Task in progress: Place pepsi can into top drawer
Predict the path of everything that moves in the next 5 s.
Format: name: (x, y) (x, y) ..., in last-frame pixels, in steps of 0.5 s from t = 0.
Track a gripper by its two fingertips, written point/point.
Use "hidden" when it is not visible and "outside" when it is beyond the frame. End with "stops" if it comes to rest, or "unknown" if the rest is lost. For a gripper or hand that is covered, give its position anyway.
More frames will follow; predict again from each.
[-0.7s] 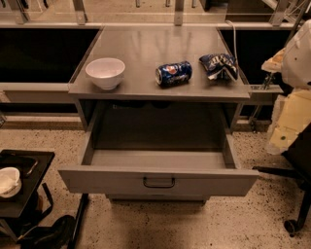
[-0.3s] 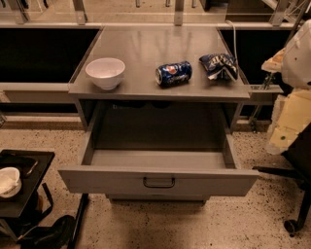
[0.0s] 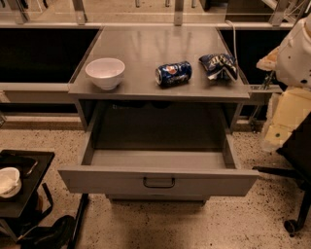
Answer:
robot gripper: (268, 148)/(258, 65) (229, 134)/(217, 66) (207, 126)/(195, 67) (193, 121)/(182, 67) (180, 116)/(170, 67) (177, 103)/(168, 56) (178, 97)/(170, 56) (178, 95)/(172, 61) (176, 93)/(172, 65) (174, 90)/(172, 69) (175, 88)/(172, 68)

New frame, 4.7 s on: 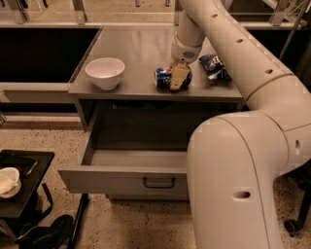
blue Pepsi can: (173, 77) (175, 75) (176, 73) (173, 80) (167, 111) (172, 121) (177, 125) (178, 128) (176, 137) (175, 144) (177, 146)
robot gripper: (174, 89)/(172, 70) (175, 88)/(173, 67) (176, 87)/(174, 64) (172, 95)/(171, 70) (166, 126)/(166, 101) (170, 133)/(171, 112) (174, 136)/(175, 117) (176, 139)/(177, 120) (173, 149)/(174, 129) (173, 155)/(174, 135) (174, 157)/(175, 138)

